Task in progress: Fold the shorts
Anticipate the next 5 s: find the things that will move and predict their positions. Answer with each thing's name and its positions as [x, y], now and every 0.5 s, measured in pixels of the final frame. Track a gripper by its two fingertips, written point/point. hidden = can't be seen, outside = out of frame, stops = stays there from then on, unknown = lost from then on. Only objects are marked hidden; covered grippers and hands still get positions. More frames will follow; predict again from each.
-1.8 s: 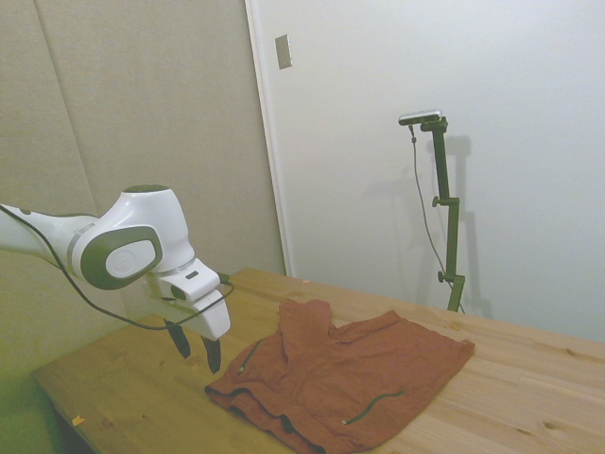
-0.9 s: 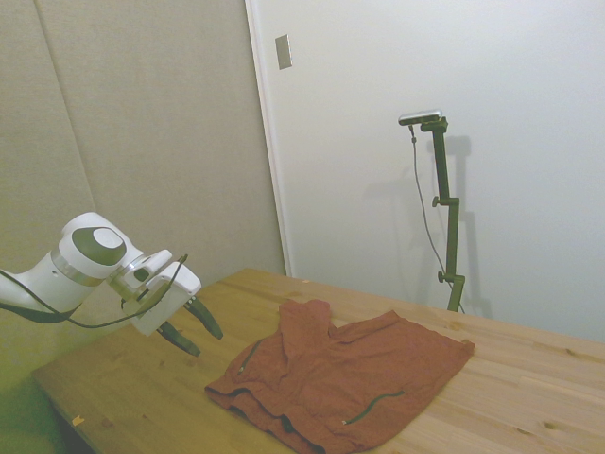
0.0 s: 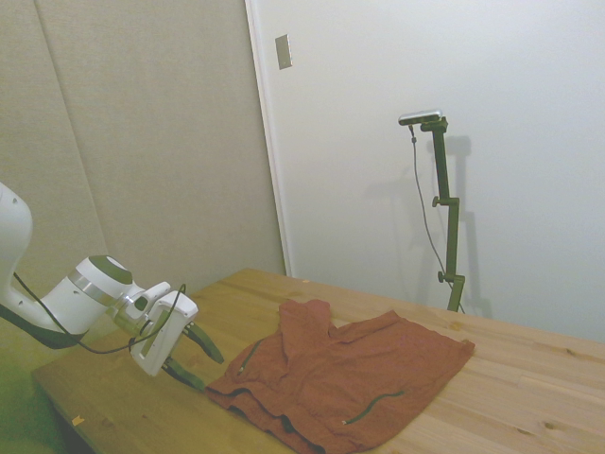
gripper: [219, 360]/[203, 384] [231, 364]/[216, 391] [230, 367]/[216, 389] [225, 375]/[217, 387] [221, 381]/[220, 382] [214, 354]/[214, 354] [231, 353]/[231, 353] [251, 338]/[251, 338] [264, 339]/[264, 339] [282, 343]/[282, 343] [298, 373]/[298, 373]

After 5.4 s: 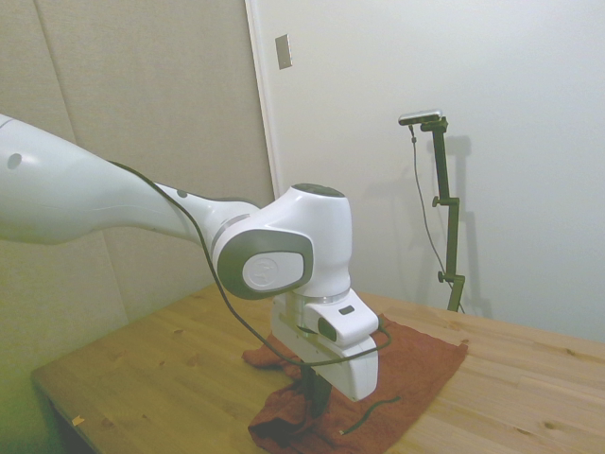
gripper: [315, 409]/[315, 409] [333, 433]/[328, 427] [350, 409]/[327, 392] [275, 341]/[246, 347] [261, 325]/[242, 347] [251, 347]/[233, 370] [265, 345]/[247, 367] [278, 348]/[254, 362] [278, 339]/[253, 354] [284, 352]/[258, 367] [284, 354]/[258, 369]

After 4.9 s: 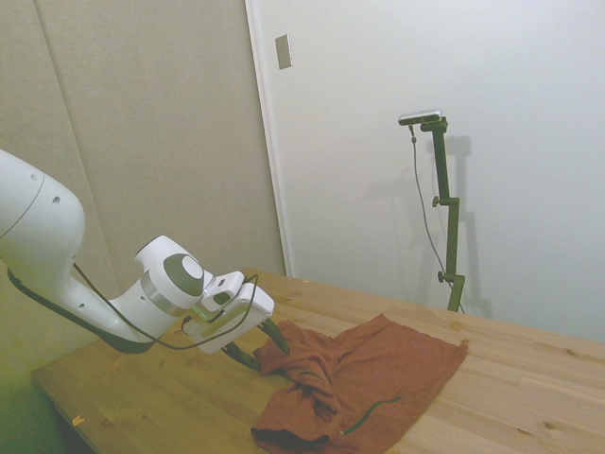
rust-red shorts: [354, 384] [353, 384] [354, 384] [355, 384] [355, 384] [356, 384] [356, 384] [358, 384] [360, 384] [363, 384] [368, 384]
gripper: [286, 353]/[260, 368] [271, 353]/[245, 369] [291, 353]/[265, 369] [294, 350]/[269, 365] [290, 356]/[272, 367] [285, 363]/[278, 367] [284, 360]/[284, 360] [303, 330]/[303, 330] [336, 319]/[336, 319] [358, 323]/[358, 323] [392, 316]/[392, 316]

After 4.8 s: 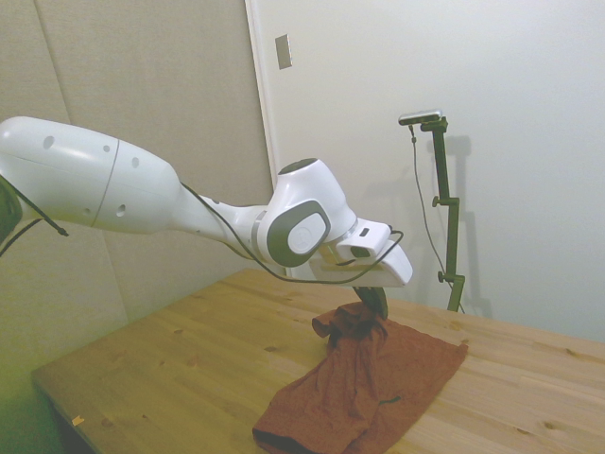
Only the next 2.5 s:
rust-red shorts: [365, 384] [373, 384] [385, 385] [388, 386] stops
gripper: [380, 317]/[380, 317] [402, 313]/[402, 313] [425, 318]/[425, 318] [452, 325]/[439, 320] [409, 331]/[383, 323] [307, 334]/[274, 322]

